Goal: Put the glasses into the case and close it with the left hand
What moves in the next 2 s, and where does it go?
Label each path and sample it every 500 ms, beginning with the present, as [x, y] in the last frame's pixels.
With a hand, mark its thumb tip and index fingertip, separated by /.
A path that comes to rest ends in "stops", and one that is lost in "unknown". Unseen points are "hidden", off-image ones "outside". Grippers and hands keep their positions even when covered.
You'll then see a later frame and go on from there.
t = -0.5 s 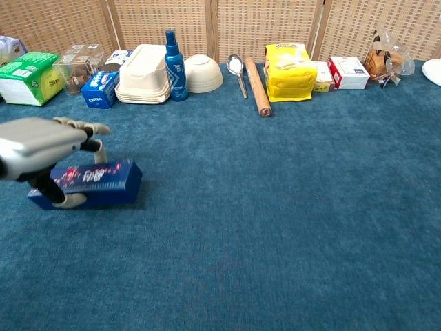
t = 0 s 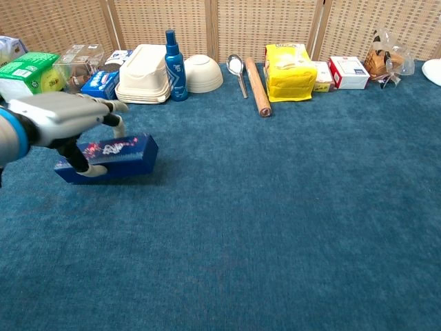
dark blue floral glasses case: [107, 159] [123, 165] stops
left robot hand: [105, 170]/[120, 139] [118, 165]/[145, 113] [82, 151]/[107, 89] outside outside

